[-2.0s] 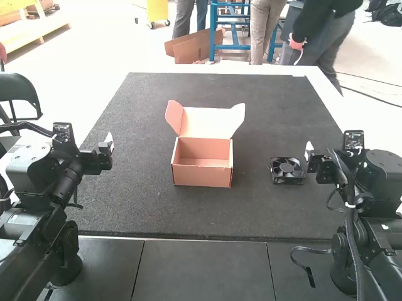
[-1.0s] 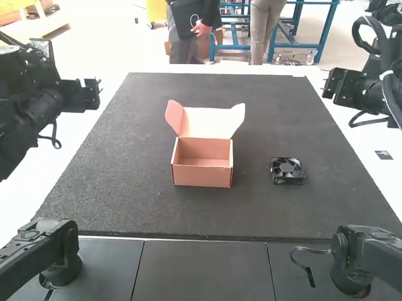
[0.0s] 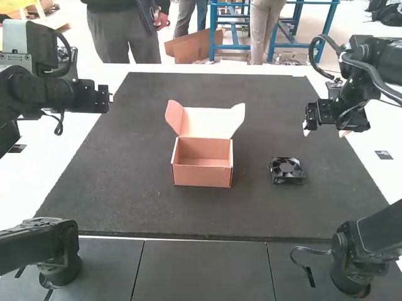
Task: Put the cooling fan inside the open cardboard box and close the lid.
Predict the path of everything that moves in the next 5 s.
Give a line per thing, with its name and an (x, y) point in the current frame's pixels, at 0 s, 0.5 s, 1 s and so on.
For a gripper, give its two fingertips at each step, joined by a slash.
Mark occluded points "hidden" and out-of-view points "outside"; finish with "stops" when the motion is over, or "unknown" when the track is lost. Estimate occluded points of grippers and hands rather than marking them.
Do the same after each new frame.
black cooling fan: (287, 171) (287, 171) (287, 171) (287, 171) (287, 171) (287, 170) (290, 166) (294, 145) (286, 111) (246, 104) (206, 124)
robot's left gripper: (74, 99)/(110, 99) (80, 103)/(114, 100) (81, 100)/(115, 98) (80, 97)/(114, 95) (80, 97)/(114, 95) (80, 99)/(114, 97) (78, 99)/(113, 96) (77, 102)/(113, 99) (77, 110)/(112, 108) (76, 109)/(112, 107) (77, 115)/(112, 113)
robot's right gripper: (307, 133)/(339, 132) (306, 146)/(335, 147) (301, 155)/(329, 156) (299, 160)/(326, 161) (298, 165)/(324, 166) (301, 172)/(317, 173) (301, 172)/(302, 172) (313, 145)/(313, 145) (311, 115)/(311, 115) (260, 106)/(260, 106) (224, 132)/(224, 132)

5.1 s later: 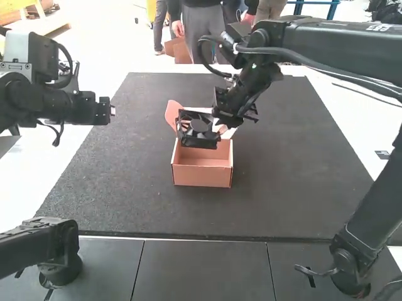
black cooling fan: (198, 129) (193, 132) (207, 135) (206, 143) (204, 148) (203, 157) (202, 166) stops
robot's left gripper: (77, 114)/(112, 112) (77, 112)/(112, 110) (77, 111)/(112, 109) (77, 109)/(112, 107) (79, 108)/(114, 105) (79, 108)/(113, 106) (80, 106)/(114, 103) (94, 106)/(126, 104) (122, 104)/(150, 104) (130, 106)/(157, 104) (143, 109)/(168, 108)
robot's right gripper: (216, 133)/(216, 133) (209, 134)/(209, 134) (221, 137)/(221, 137) (221, 144)/(221, 144) (217, 148)/(217, 148) (218, 155)/(219, 155) (196, 124)/(218, 129) (218, 93)/(244, 94) (229, 84)/(254, 85) (229, 93)/(252, 95) (226, 101)/(249, 105)

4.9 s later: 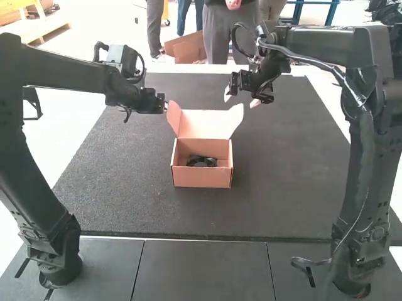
robot's left gripper: (139, 109)/(164, 108) (148, 111)/(173, 110) (148, 111)/(173, 109) (148, 111)/(173, 109) (148, 111)/(173, 109) (150, 111)/(176, 109) (152, 115)/(177, 114) (151, 119)/(176, 118) (151, 116)/(177, 116) (152, 125)/(178, 126) (146, 132)/(173, 133)
robot's right gripper: (227, 99)/(250, 104) (232, 96)/(249, 101) (233, 107)/(246, 111) (238, 108)/(241, 109) (239, 107)/(239, 107) (235, 108)/(235, 108) (236, 110)/(236, 110) (231, 118)/(231, 118) (230, 125)/(230, 125) (232, 136)/(232, 136) (233, 148)/(233, 148)

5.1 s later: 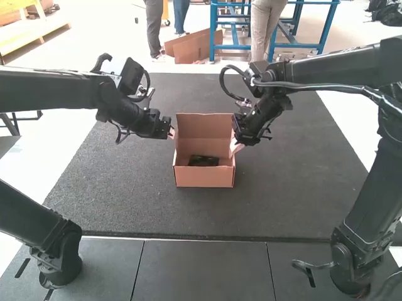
cardboard box with hinged lid: (204, 150) (205, 155) (205, 155) (205, 155) (205, 157) (205, 164) stops
robot's left gripper: (145, 133)/(172, 134) (140, 131)/(168, 132) (137, 109)/(165, 109) (155, 103)/(183, 105) (173, 118)/(200, 123) (177, 137)/(203, 145) (175, 153)/(200, 161) (182, 111)/(209, 118) (155, 71)/(185, 75) (118, 85)/(150, 88) (103, 111)/(135, 115)
robot's right gripper: (233, 149)/(233, 149) (227, 157)/(244, 158) (226, 131)/(250, 134) (259, 103)/(287, 103) (283, 106)/(312, 110) (282, 110)/(310, 116) (283, 109)/(311, 116) (283, 106)/(310, 113) (288, 73)/(317, 78) (294, 93)/(324, 96) (300, 116)/(333, 115)

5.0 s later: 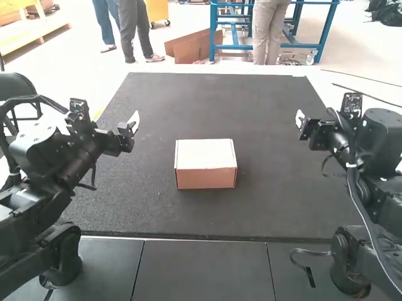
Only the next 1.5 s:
robot's left gripper: (103, 111)/(135, 115) (98, 125)/(131, 129) (96, 139)/(128, 141) (79, 140)/(113, 139)
robot's right gripper: (300, 116)/(333, 115) (301, 138)/(335, 134) (302, 144)/(337, 139) (301, 148)/(335, 143)

